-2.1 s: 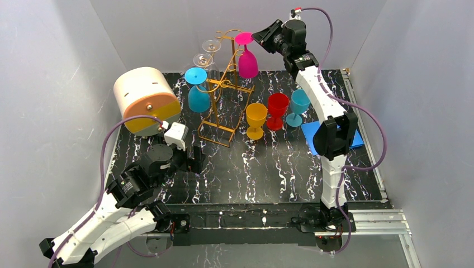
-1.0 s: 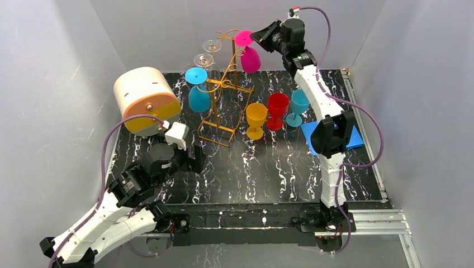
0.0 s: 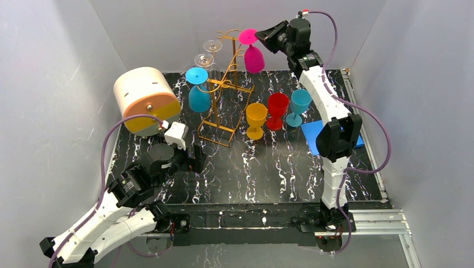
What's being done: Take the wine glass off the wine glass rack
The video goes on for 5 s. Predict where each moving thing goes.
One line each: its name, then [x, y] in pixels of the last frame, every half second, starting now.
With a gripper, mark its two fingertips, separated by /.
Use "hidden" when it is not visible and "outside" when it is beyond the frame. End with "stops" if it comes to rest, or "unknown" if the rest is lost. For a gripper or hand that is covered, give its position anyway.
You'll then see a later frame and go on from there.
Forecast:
magenta wine glass: [252, 53] [254, 53] [256, 50] [264, 52] [270, 66] [268, 112] [257, 145] [245, 150] stops
robot's left gripper: [183, 147]/[207, 153] [183, 147]/[206, 153] [183, 146]/[206, 153] [184, 147]/[207, 152] [191, 145]/[214, 150] [205, 146]/[225, 150] [235, 151]/[245, 156] [240, 157]/[242, 159] [241, 158]/[241, 158] [241, 158]/[243, 160] [246, 157]/[249, 160]
robot's right gripper: [257, 34]/[257, 34] [260, 35]/[260, 35] [262, 33]/[262, 33] [267, 36]/[267, 36] [274, 58]/[274, 58] [272, 111]/[272, 111] [249, 142]/[249, 142] [245, 142]/[245, 142] [245, 144]/[245, 143] stops

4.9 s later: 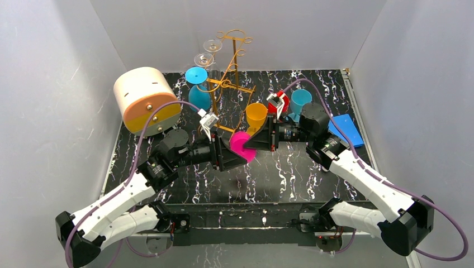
magenta wine glass: [243, 147] [243, 148] [239, 145] [236, 142] [237, 149] [234, 159] [236, 162] [237, 162] [240, 164] stops
robot's left gripper: [243, 157]/[247, 161] [247, 158]/[248, 159] [246, 158]/[247, 158] [244, 159]/[245, 160] [239, 173]/[239, 174] [231, 187]/[231, 189] stops
robot's right gripper: [243, 144]/[243, 144] [242, 146]/[242, 146] [243, 145]/[243, 145] [243, 144]/[245, 140] [252, 130]/[263, 127] [247, 125]/[260, 124] [237, 137]/[243, 138] [240, 141]/[241, 142] [243, 140]/[243, 141] stops

